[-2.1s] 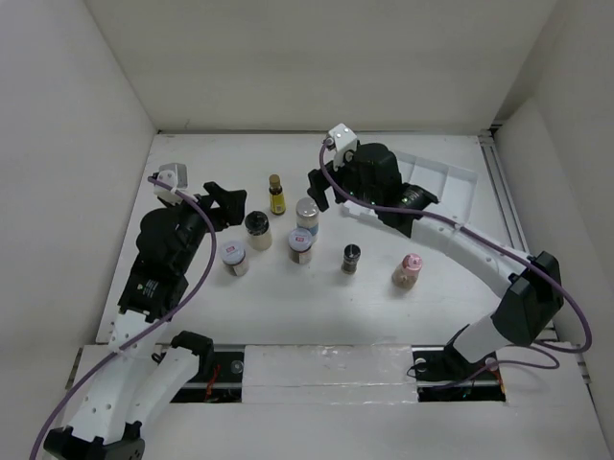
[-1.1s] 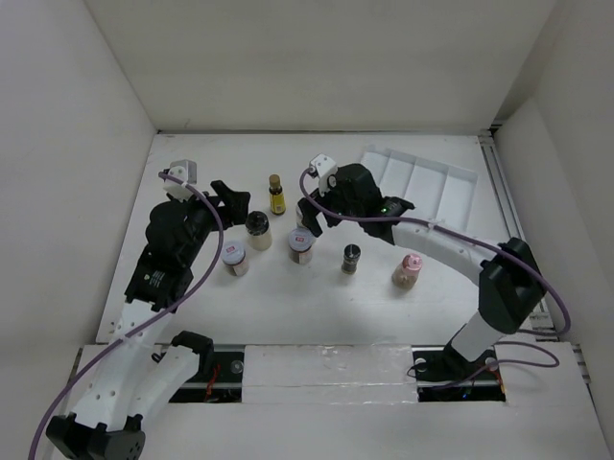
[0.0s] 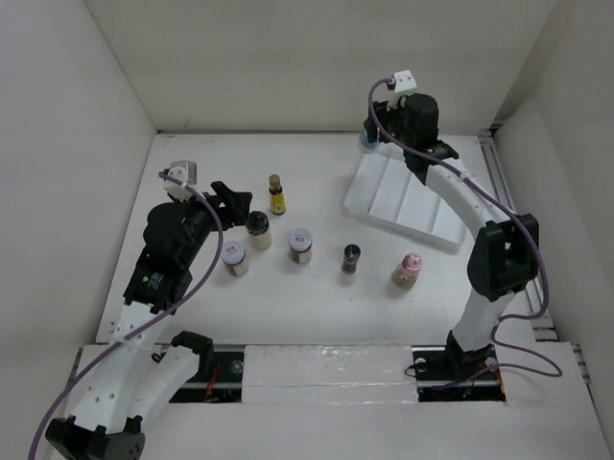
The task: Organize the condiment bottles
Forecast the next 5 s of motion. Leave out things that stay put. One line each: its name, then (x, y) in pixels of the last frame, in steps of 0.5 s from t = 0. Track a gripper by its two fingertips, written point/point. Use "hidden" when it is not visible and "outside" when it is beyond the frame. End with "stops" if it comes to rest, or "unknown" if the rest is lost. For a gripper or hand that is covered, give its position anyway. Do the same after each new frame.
silver-capped bottle with blue label: (371, 135) (377, 151) stops
slim yellow-label bottle: (276, 195) (276, 195) (276, 195) (276, 195) (277, 195) (278, 195) (307, 169) (360, 144) (375, 163) (370, 167) (368, 166)
robot's right gripper: (364, 123)/(385, 117) (369, 140)/(388, 136) (370, 137)/(397, 131) (315, 119)/(343, 101) (261, 180)/(278, 161) (264, 186)/(275, 175) (281, 177)/(290, 169) (369, 126)/(381, 122) (369, 154)/(380, 152) (357, 157)/(376, 152) (340, 164)/(368, 154)

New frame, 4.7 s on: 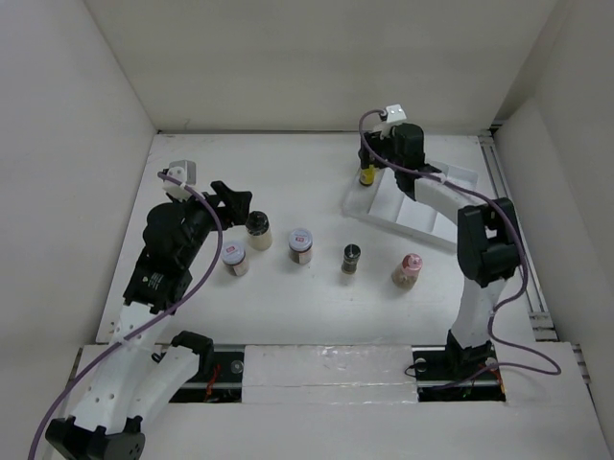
small dark spice shaker: (350, 259) (350, 259) (350, 259) (349, 250) (354, 213) (358, 193) (358, 193) hidden (358, 193) stops
black-capped bottle of white powder: (258, 231) (258, 231) (258, 231) (258, 231) (258, 231) (258, 231) (258, 231) (258, 231) (259, 230) (280, 189) (347, 162)
robot's left gripper: (220, 194)/(249, 192) (222, 195)/(250, 192) (221, 194)/(249, 192) (222, 195)/(250, 192) (223, 195)/(251, 192) (223, 195)/(251, 192) (220, 195)/(252, 192) (204, 194)/(238, 187) (206, 195)/(239, 188) stops
robot's right gripper: (358, 153)/(384, 146) (326, 219)/(353, 203) (334, 260)/(360, 245) (341, 250)/(355, 243) (353, 176)/(369, 173) (353, 186)/(367, 183) (347, 177)/(374, 170) (265, 247)/(279, 221) (249, 235)/(262, 211) (254, 226)/(266, 207) (384, 114)/(410, 108)

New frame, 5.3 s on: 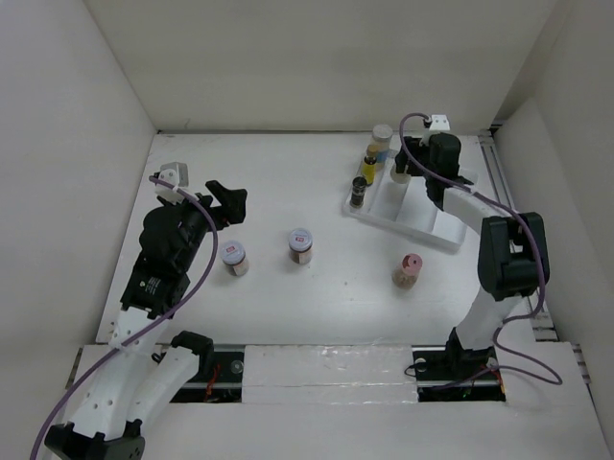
white-lidded jar of dark sauce: (300, 246) (300, 246) (300, 246) (300, 246) (300, 246) (303, 245) (330, 231) (393, 185) (395, 176) hidden hidden
robot's left gripper: (211, 195)/(244, 189) (212, 195)/(245, 189) (212, 195)/(245, 189) (213, 194)/(243, 189) (214, 194)/(243, 190) (214, 194)/(243, 190) (216, 194)/(244, 191) (217, 194)/(245, 191) (217, 194)/(245, 191) (218, 194)/(247, 191) (201, 194)/(230, 187)
robot's right gripper: (396, 157)/(418, 157) (395, 151)/(416, 152) (394, 149)/(421, 149) (329, 171)/(334, 168) (297, 258)/(316, 235) (290, 252)/(306, 234) (326, 224)/(344, 211) (385, 181)/(406, 181) (389, 168)/(410, 169) (392, 156)/(415, 157) (267, 221)/(286, 197)

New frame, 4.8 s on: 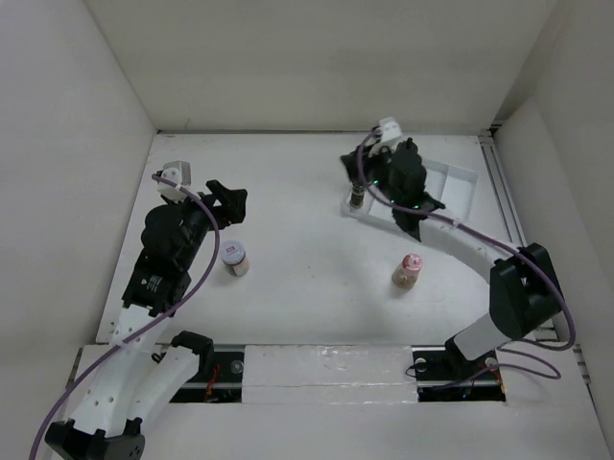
white-lidded jar of tan sauce: (234, 258) (234, 258) (234, 258) (251, 257) (342, 210) (390, 195) stops
robot's left gripper: (214, 194)/(243, 189) (188, 195)/(218, 185) (191, 195)/(221, 186) (194, 195)/(224, 187) (199, 196)/(229, 189) (202, 196)/(232, 188) (202, 195)/(232, 188) (208, 196)/(241, 190) (210, 197)/(244, 192) stops
robot's right gripper: (339, 158)/(349, 154) (240, 250)/(252, 223) (226, 268)/(233, 240) (231, 262)/(239, 242) (351, 169)/(371, 160) (385, 186)/(406, 185) (381, 186)/(408, 186) (392, 187)/(422, 189) (397, 263)/(426, 265) (403, 261)/(422, 261) (431, 170)/(450, 175)

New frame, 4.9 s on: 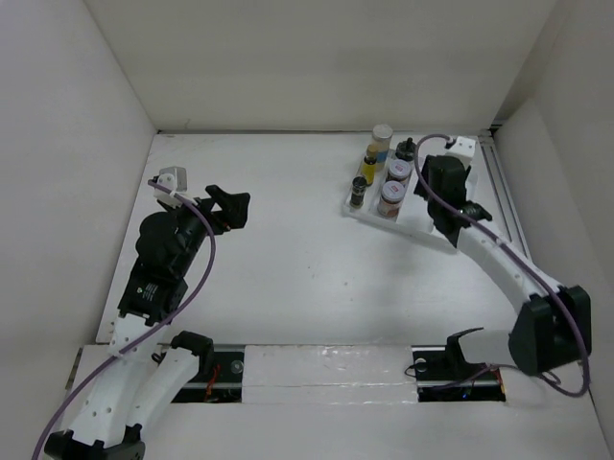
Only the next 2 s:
robot's right gripper: (427, 179)/(447, 184) (430, 163)/(447, 168) (423, 162)/(447, 168) (405, 120)/(440, 121) (281, 226)/(301, 205)

